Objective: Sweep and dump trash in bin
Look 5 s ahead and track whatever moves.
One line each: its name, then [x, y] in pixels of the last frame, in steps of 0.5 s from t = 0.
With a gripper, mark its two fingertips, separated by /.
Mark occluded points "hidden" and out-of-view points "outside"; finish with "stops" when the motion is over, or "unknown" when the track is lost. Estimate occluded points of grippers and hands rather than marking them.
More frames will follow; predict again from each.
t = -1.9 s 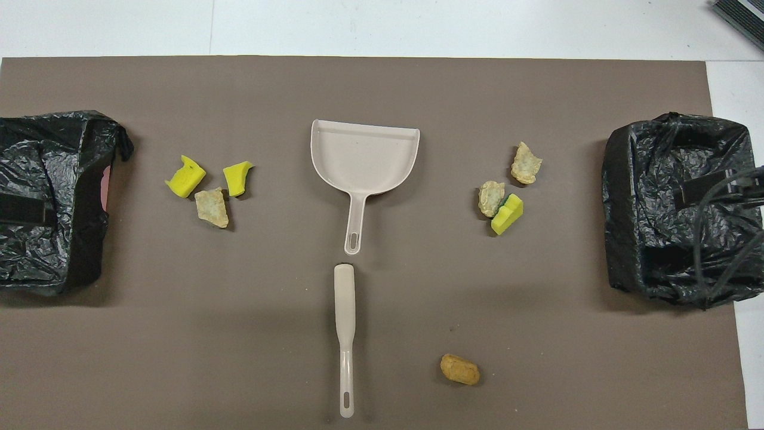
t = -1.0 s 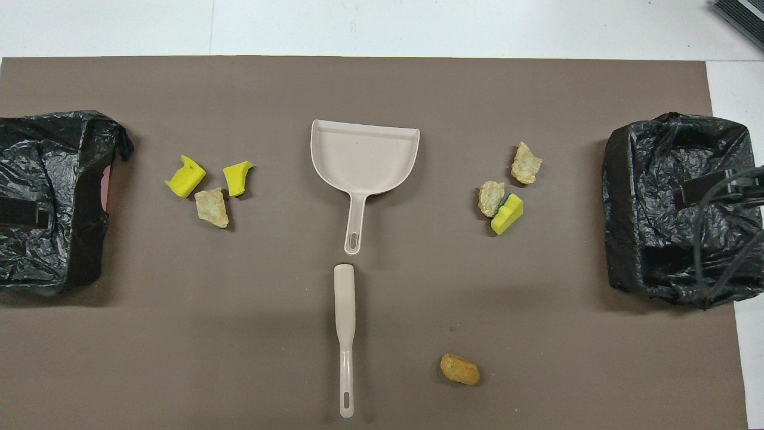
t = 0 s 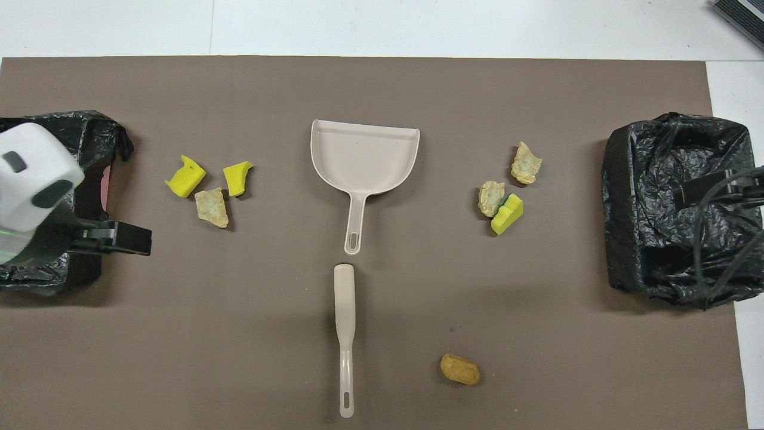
beige hand brush: [345, 334] [345, 334] [345, 334] [345, 334] [345, 335] [349, 335] [319, 321] [253, 290] [170, 244] [121, 199] [140, 199]
robot's left gripper: [149, 246]/[81, 246] [255, 266]/[194, 264] [326, 305]/[271, 302] [360, 362]/[313, 351] [368, 372]/[323, 363] [360, 369]/[331, 364] [346, 358]/[333, 357] [278, 334]/[264, 333] [175, 279]/[160, 281] [126, 232]/[111, 233] [142, 229]/[128, 229]
robot's right gripper: [743, 200]/[680, 200] [743, 200]/[680, 200] [743, 200]/[680, 200] [747, 200]/[684, 200] [702, 187]/[642, 190] [657, 167]/[600, 173] [593, 162]/[537, 165] [504, 155]/[453, 154] [427, 177]/[381, 172] [377, 200]/[343, 197] [369, 219]/[344, 218]

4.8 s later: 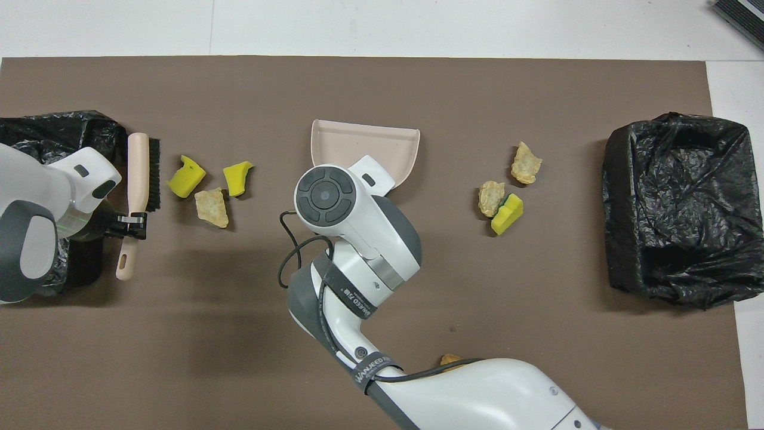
beige dustpan: [364, 171] [361, 172] [367, 167] [377, 177] [379, 193] [375, 196] [366, 196] [354, 198] [346, 200] [361, 210] [368, 217]
beige hand brush: [136, 199] [149, 199] [165, 203] [184, 210] [178, 206] [187, 210] [241, 224] [300, 235] [295, 238] [232, 244] [225, 263]
larger yellow sponge piece: [185, 177] [186, 177] [193, 179] [210, 186] [215, 186] [221, 185] [264, 189] [318, 194] [321, 199] [317, 210] [327, 217]
smaller yellow sponge piece: [238, 178] [238, 178] [238, 178] [241, 179] [243, 180] [249, 181] [288, 181] [339, 181] [356, 185] [372, 195] [378, 203]
flat tan chunk: [211, 208] [211, 208] [215, 209] [228, 217] [232, 221] [233, 222] hidden hidden hidden [248, 234] [255, 236]
robot's left gripper: [140, 232]/[127, 233] [154, 226]/[141, 227] [166, 233]/[153, 234] [196, 247]/[183, 249] [179, 232]/[165, 234] [189, 244]/[177, 246] [244, 247]/[232, 249] [315, 267]/[302, 269] [305, 265]/[293, 268] [244, 266]/[232, 272] [226, 296]/[214, 302]
robot's right gripper: [365, 217]/[339, 216] [371, 217]/[356, 218] [380, 216]/[366, 220] [430, 193]/[419, 204] [442, 188]/[439, 203] [430, 183]/[430, 198] [422, 183]/[422, 198] [411, 183]/[412, 197] [405, 185]/[406, 199] [424, 193]/[425, 207] [427, 195]/[429, 210]

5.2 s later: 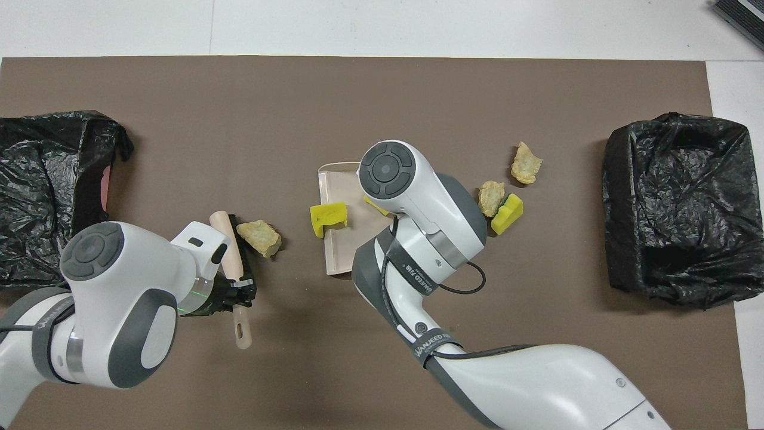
beige dustpan: [369, 217] [357, 205] [358, 202] [373, 196] [426, 174] [543, 174] [675, 177] [742, 179] [756, 178] [762, 178] hidden
beige hand brush: [234, 275] [284, 264] [297, 248] [274, 244] [273, 271] [323, 310] [337, 319] [342, 322] [337, 322] stops
larger yellow sponge piece: [328, 217] [323, 200] [339, 181] [354, 173] [408, 149] [524, 151] [659, 154] [725, 158] [730, 159] [730, 160] [727, 164]
smaller yellow sponge piece: [378, 204] [366, 190] [366, 187] [383, 180] [443, 158] [560, 157] [694, 159] [759, 161] [758, 160] [756, 164] [752, 172]
flat tan chunk: [259, 238] [315, 234] [362, 219] [372, 217] [428, 199] [551, 202] [682, 207] [739, 211] [709, 218] [695, 232] [700, 235]
robot's left gripper: [245, 300]/[233, 305] [301, 293]/[289, 295] [316, 276]/[304, 280] [274, 270]/[261, 272] [285, 301]/[270, 304] [334, 345]/[320, 347] [354, 350]/[341, 352] [350, 352]/[337, 353] [350, 345]/[326, 347] [323, 285]/[277, 294] [248, 244]/[200, 250]
robot's right gripper: [426, 195]/[429, 209] [416, 189]/[418, 203] [416, 189]/[417, 203] [427, 184]/[428, 198] [505, 160]/[505, 176] [632, 153]/[635, 170] outside outside outside outside outside

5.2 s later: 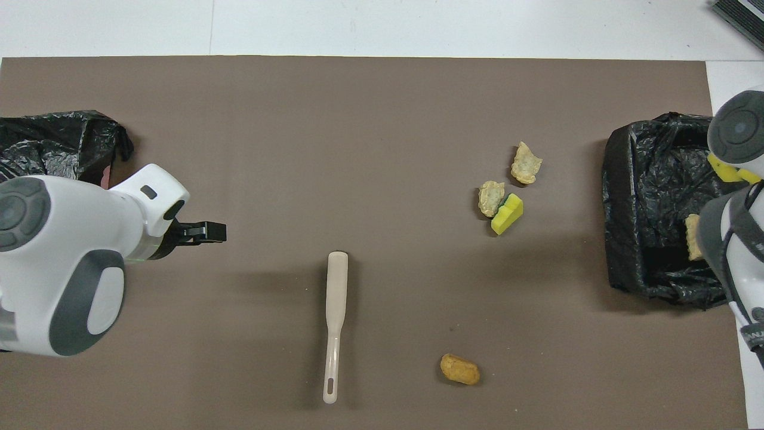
beige dustpan: hidden hidden hidden hidden [694, 160] [624, 171] [578, 161] [539, 141] [486, 147] [431, 158] [402, 157]
larger yellow sponge piece: [726, 166] [707, 155] hidden hidden hidden [707, 154] hidden hidden hidden [707, 154] [707, 154]
smaller yellow sponge piece: [751, 176] [735, 176] [704, 187] [709, 193] hidden hidden hidden hidden hidden [712, 195] [712, 195]
robot's left gripper: [216, 234]/[167, 239] [140, 211]/[80, 218] [102, 215]/[33, 222] [85, 212]/[15, 218] [79, 216]/[8, 221] [79, 222]/[8, 228] stops
robot's right gripper: outside outside outside outside outside [722, 148]/[723, 166] [659, 157]/[658, 174] [615, 177]/[604, 190] [548, 198]/[535, 209] [469, 216]/[453, 222] [421, 218]/[406, 220]

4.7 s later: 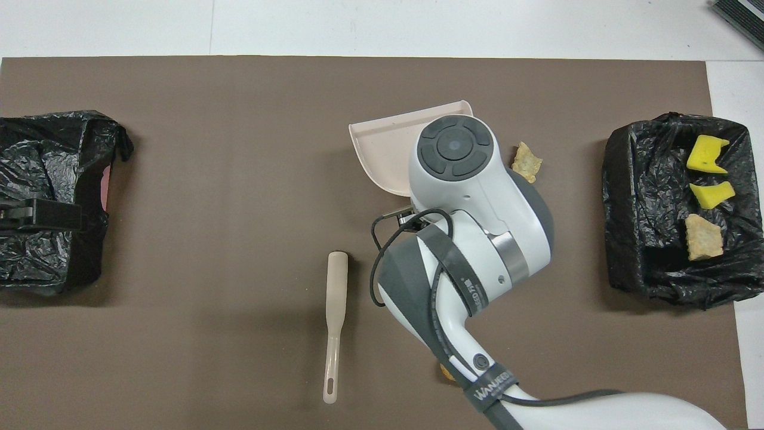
beige dustpan: [419, 159] [391, 155] [376, 158] stops
beige hand brush: [334, 321] [334, 321] [334, 321] [334, 321] [334, 321] [334, 321] [334, 321] [340, 322] [349, 328] [397, 336] [477, 321]
robot's left gripper: [79, 222]/[7, 228] [79, 222]/[7, 228] [79, 222]/[7, 228] [79, 222]/[7, 228] [79, 223]/[7, 228] [107, 205]/[36, 206] [235, 147]/[176, 145] [352, 155]/[304, 154] [384, 164]/[338, 164] [394, 189]/[351, 189] [380, 194]/[358, 193]
robot's right gripper: [446, 221]/[430, 225] [403, 209]/[389, 210] [388, 204]/[369, 205] [397, 190]/[352, 192] [383, 220]/[336, 222] [364, 301]/[316, 300] [363, 348]/[319, 349] [354, 352]/[329, 352] [351, 356]/[339, 355] [394, 375]/[380, 372] [482, 366]/[468, 363]

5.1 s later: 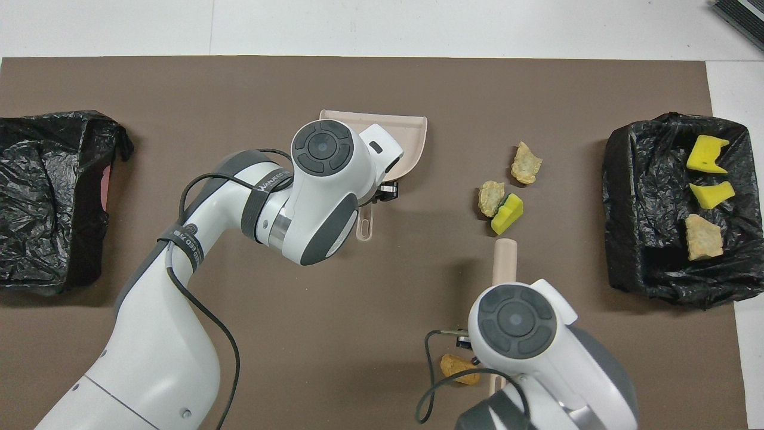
beige dustpan: [371, 160] [340, 152] [324, 170] [314, 197] [314, 199] [314, 199] [317, 199] [320, 209] [325, 220] [331, 231] [335, 226]
beige hand brush: [501, 315] [571, 231] [584, 201] [552, 195] [502, 206] [490, 212] [512, 220] [500, 236] [477, 235] [425, 238] [387, 248]
pointed tan chunk: [525, 164] [525, 164] [524, 164] [513, 167] [472, 181] [457, 184] [461, 184] [461, 184] [447, 182] [401, 186] [362, 184]
rounded tan chunk: [491, 198] [491, 198] [491, 198] [487, 201] [466, 216] [454, 222] [458, 222] [458, 222] [439, 219] [392, 219] [358, 215]
yellow sponge piece with green backing: [507, 214] [507, 214] [507, 214] [504, 216] [487, 226] [474, 232] [479, 232] [479, 232] [460, 226] [410, 229] [366, 244]
robot's left gripper: [372, 196]/[359, 196] [326, 178]/[312, 174] [276, 209]/[267, 199] [262, 225]/[255, 212] [268, 248]/[245, 212] [266, 252]/[248, 224] [262, 233]/[256, 221] [255, 229]/[253, 215] [260, 236]/[257, 223] [271, 260]/[268, 246] [276, 255]/[271, 242]
robot's right gripper: [508, 349]/[493, 346] [580, 260]/[567, 261] [604, 216]/[591, 220] [563, 214]/[551, 218] [512, 228]/[500, 230] [496, 234]/[484, 235] [527, 245]/[515, 245] [514, 269]/[502, 269] [490, 262]/[478, 262] [435, 265]/[423, 266] [395, 284]/[383, 286]

